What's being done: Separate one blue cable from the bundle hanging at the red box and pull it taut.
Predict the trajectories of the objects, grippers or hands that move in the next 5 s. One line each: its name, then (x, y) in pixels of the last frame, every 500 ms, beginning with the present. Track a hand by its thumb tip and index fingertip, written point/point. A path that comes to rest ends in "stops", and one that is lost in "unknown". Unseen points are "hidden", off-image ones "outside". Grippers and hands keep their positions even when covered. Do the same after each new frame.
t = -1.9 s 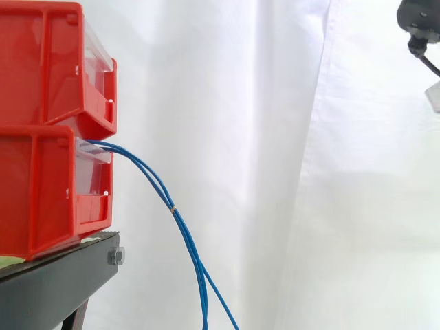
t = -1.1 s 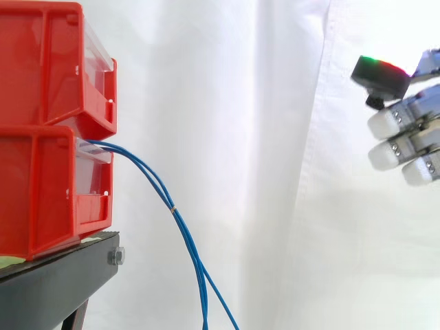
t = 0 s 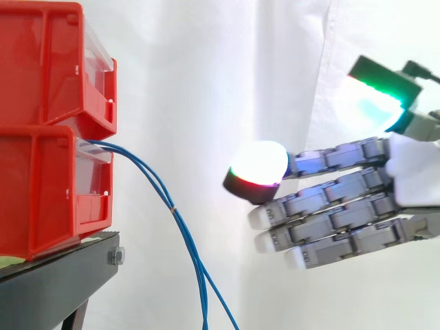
blue cable: (179, 217) (179, 217) (179, 217) (187, 214) (195, 212) (203, 209) (190, 212) (196, 208) (195, 208) (191, 210) (191, 210)
blue cable: (175, 214) (175, 214) (175, 214) (183, 212) (192, 209) (200, 206) (189, 210) (184, 212) stops
blue cable: (176, 212) (176, 212) (176, 212) (184, 210) (192, 208) (199, 206) (189, 210) (185, 214) stops
five-fingered robot hand: (351, 107)/(246, 163) (292, 173)/(198, 220) (241, 221)/(145, 268) (232, 195)/(149, 247) (224, 170)/(154, 226) (216, 144)/(158, 206) (214, 180)/(162, 236) (203, 205)/(149, 261) (193, 201)/(141, 253) (215, 200)/(156, 253) (217, 194)/(159, 239)

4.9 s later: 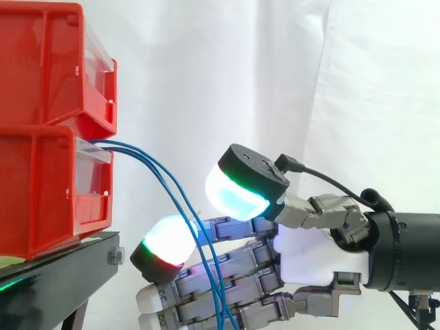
blue cable: (191, 210) (191, 210) (194, 208) (210, 200) (226, 192) (240, 184) (247, 174) stops
blue cable: (182, 212) (182, 212) (186, 210) (203, 200) (220, 190) (235, 181) (245, 174) (246, 171) stops
blue cable: (184, 214) (184, 214) (187, 212) (203, 200) (219, 189) (233, 179) (243, 172) (242, 167) (237, 168) (245, 168) (250, 172)
five-fingered robot hand: (218, 195)/(159, 238) (212, 190)/(156, 241) (209, 185)/(158, 241) (216, 179)/(176, 223) (223, 172)/(194, 206) (226, 158)/(210, 192) (223, 146)/(222, 185) (228, 142)/(225, 182) (237, 152)/(225, 181) (228, 145)/(227, 181) (228, 146)/(228, 182)

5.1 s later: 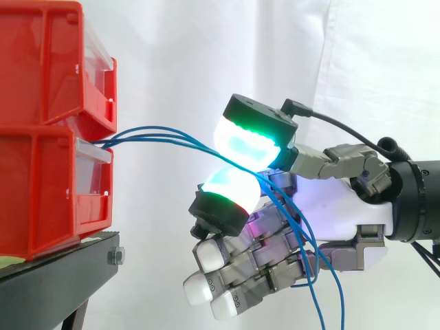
blue cable: (247, 171) (247, 172) (246, 172) (246, 172) (251, 168) (256, 164) (253, 163) (252, 168) (252, 171) (252, 173) (253, 169)
blue cable: (245, 169) (235, 180) (226, 188) (222, 189) (208, 194) (195, 198) (197, 198) (198, 198) (194, 201) (188, 205) (191, 204)
blue cable: (250, 173) (243, 169) (237, 167) (237, 166) (243, 162) (249, 159) (246, 158) (244, 162) (242, 168) (239, 173) (241, 170)
five-fingered robot hand: (229, 147)/(228, 183) (237, 155)/(227, 183) (240, 155)/(226, 183) (225, 130)/(227, 184) (228, 129)/(229, 179) (232, 128)/(231, 173) (227, 132)/(230, 174) (225, 139)/(228, 178) (227, 146)/(228, 182) (232, 153)/(229, 186) (233, 149)/(231, 180)

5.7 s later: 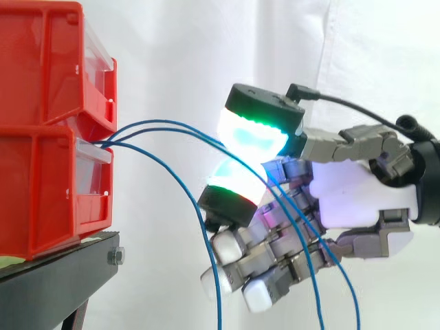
blue cable: (256, 164) (281, 138) (276, 141) (266, 159) (262, 159) (261, 160) (263, 162) (264, 162) (258, 164) (247, 171) (249, 166)
blue cable: (244, 164) (194, 209) (197, 209) (197, 209) (197, 209) (197, 209) (197, 209) (196, 209) stops
five-fingered robot hand: (235, 142)/(233, 172) (256, 109)/(251, 141) (251, 107)/(252, 145) (263, 123)/(258, 175) (257, 137)/(256, 175) (254, 148)/(257, 177) (251, 148)/(257, 178) (251, 146)/(257, 178) (249, 149)/(252, 181) (241, 157)/(242, 190) (242, 151)/(240, 185)

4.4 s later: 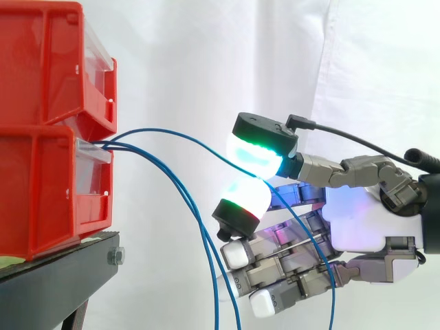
blue cable: (246, 173) (249, 166) (250, 162) (252, 163) (255, 164) (254, 168) (247, 177) (243, 179) (248, 180) (252, 177) (250, 175)
five-fingered robot hand: (241, 159)/(242, 191) (241, 151)/(240, 186) (243, 148)/(241, 183) (243, 146)/(241, 181) (244, 145)/(241, 179) (244, 145)/(238, 182) (243, 148)/(230, 190) (243, 146)/(225, 192) (242, 140)/(224, 188) (238, 153)/(221, 178) (236, 152)/(221, 178)

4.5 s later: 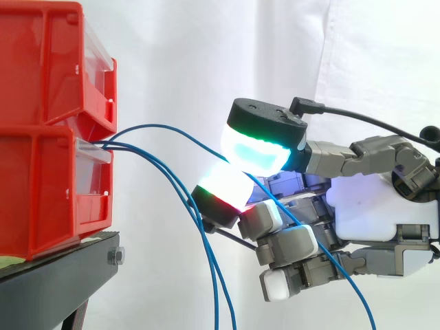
blue cable: (252, 177) (250, 175) (248, 173) (246, 172) (248, 173) (251, 173) (254, 176) (254, 179) (248, 204) (242, 230) (242, 230)
blue cable: (191, 212) (191, 212) (191, 212) (191, 212) (191, 212) (191, 212) (191, 212) (191, 212) (188, 215) (183, 219) (182, 219)
five-fingered robot hand: (238, 153)/(221, 178) (236, 152)/(221, 178) (234, 151)/(221, 178) (234, 145)/(221, 179) (238, 126)/(222, 181) (235, 150)/(224, 180) (234, 152)/(225, 181) (234, 156)/(226, 185) (242, 191)/(236, 216) (252, 224)/(251, 250) (252, 224)/(251, 250)

